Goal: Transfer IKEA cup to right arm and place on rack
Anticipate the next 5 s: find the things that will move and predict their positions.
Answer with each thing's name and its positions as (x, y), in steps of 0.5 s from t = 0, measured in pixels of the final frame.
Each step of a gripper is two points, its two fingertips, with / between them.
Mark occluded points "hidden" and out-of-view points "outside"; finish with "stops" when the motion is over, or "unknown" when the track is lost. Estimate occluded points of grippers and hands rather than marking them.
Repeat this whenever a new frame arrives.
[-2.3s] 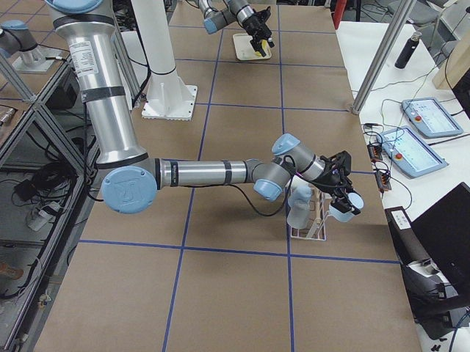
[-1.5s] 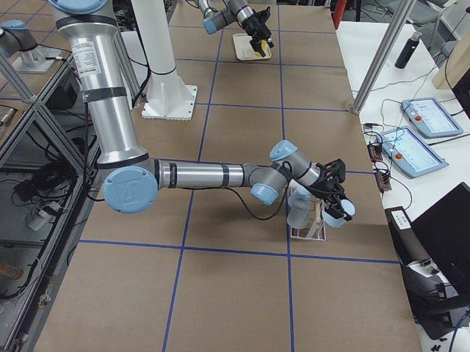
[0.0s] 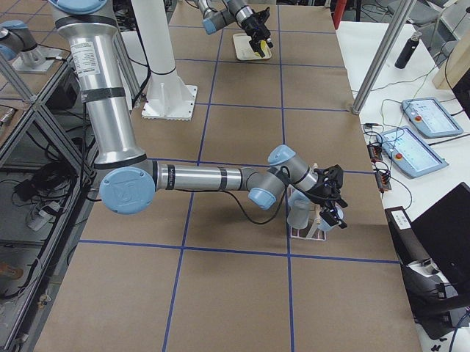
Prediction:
robot's left gripper: (263, 56)/(271, 48) (264, 53)/(272, 45) (271, 39)/(278, 35) (268, 25)/(273, 27) (262, 18)/(263, 23) (257, 22)/(257, 28) (257, 24)/(257, 30) (259, 25)/(259, 31) (259, 28)/(259, 33) stops
robot's right gripper: (345, 208)/(344, 227) (348, 198)/(348, 217) (352, 165)/(353, 187) (333, 107)/(331, 131) (314, 71)/(309, 95) (305, 68)/(300, 91) (304, 70)/(298, 92) (303, 71)/(298, 93) stops

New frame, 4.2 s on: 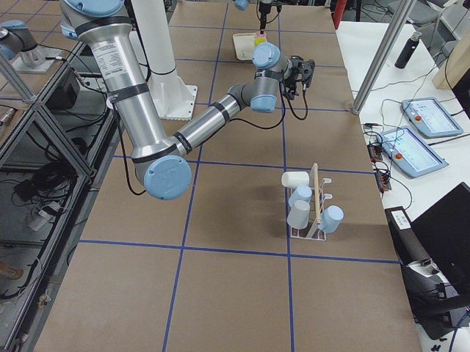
pink cup: (260, 40) (260, 40) (260, 40) (261, 39) (274, 25) (288, 11) (295, 8) (296, 20) (296, 31) (289, 36) (282, 42)
robot's left gripper: (260, 29)/(260, 33) (260, 30)/(260, 34) (260, 31)/(260, 34) (260, 33)/(260, 35) (263, 27)/(263, 27) (281, 3)/(281, 3) (294, 3)/(294, 3) (295, 22)/(295, 22) (288, 34)/(288, 34) (283, 37)/(283, 37) (272, 46)/(272, 46)
robot's right gripper: (302, 72)/(297, 94) (302, 73)/(297, 95) (302, 74)/(297, 95) (302, 74)/(297, 96) (302, 73)/(297, 95) (302, 70)/(297, 92) (300, 68)/(295, 90) (298, 62)/(292, 84) (291, 55)/(285, 76) (277, 43)/(271, 63) (273, 41)/(267, 60)

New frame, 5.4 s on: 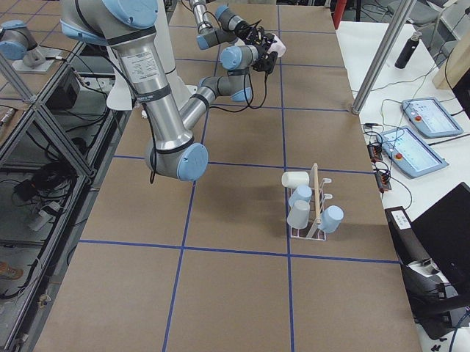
pink cup: (276, 47) (274, 49) (272, 51) (269, 53) (269, 53) (269, 53) (270, 53) (272, 54) (273, 55) (285, 60) (302, 81)
robot's left gripper: (266, 50)/(266, 50) (258, 54)/(258, 54) (256, 55)/(256, 54) (256, 55)/(256, 55) (256, 54)/(256, 54) (257, 54)/(257, 53) (257, 54)/(258, 54) (257, 55)/(257, 55) (256, 56)/(260, 50) (253, 58)/(263, 41) (255, 61)/(263, 43)
robot's right gripper: (275, 42)/(269, 61) (277, 42)/(271, 62) (278, 43)/(271, 63) (277, 42)/(271, 62) (277, 42)/(271, 62) (277, 43)/(271, 62) (277, 42)/(270, 62) (276, 42)/(270, 62) (277, 46)/(272, 60) (291, 52)/(286, 67) (315, 67)/(312, 83)

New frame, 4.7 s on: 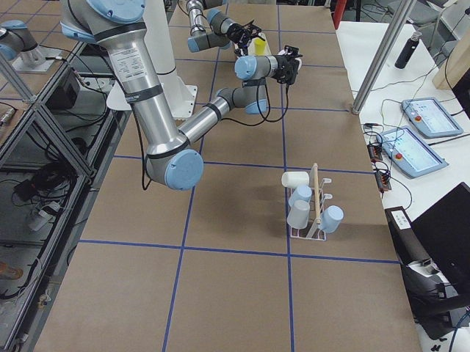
pink cup: (293, 64) (308, 91) (323, 118) (334, 145) (337, 171) (340, 183) (339, 190) (335, 192) (330, 197) (326, 200) (326, 200)
robot's left gripper: (253, 58)/(264, 41) (256, 63)/(263, 46) (260, 66)/(265, 55) (267, 61)/(273, 56) (268, 53)/(274, 51) (267, 54)/(274, 52) (267, 55)/(273, 53) (266, 55)/(273, 53) (266, 54)/(273, 52) (267, 51)/(273, 49) (274, 39)/(279, 40)
robot's right gripper: (300, 56)/(296, 71) (325, 74)/(322, 90) (349, 103)/(346, 118) (346, 141)/(345, 153) (351, 165)/(350, 176) (354, 180)/(353, 192) (353, 185)/(353, 197) (348, 187)/(348, 199) (345, 183)/(345, 198) (349, 173)/(351, 193) (342, 132)/(343, 155)

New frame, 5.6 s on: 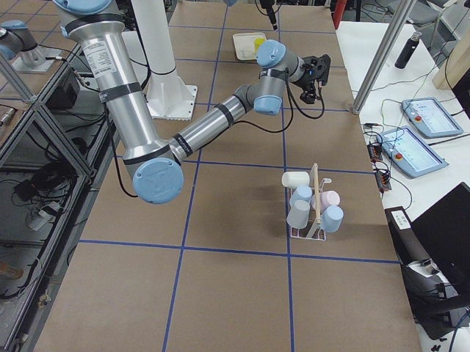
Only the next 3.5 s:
yellow cup: (260, 47) hidden hidden hidden hidden hidden hidden (286, 22)
robot's left gripper: (273, 23)/(275, 29) (263, 25)/(265, 32) (261, 29)/(263, 37) (260, 31)/(262, 38) (258, 34)/(260, 42) (257, 38)/(258, 43) (260, 36)/(260, 36) (273, 18)/(273, 18)
robot's right gripper: (324, 77)/(320, 101) (310, 62)/(305, 84) (304, 61)/(300, 83) stops

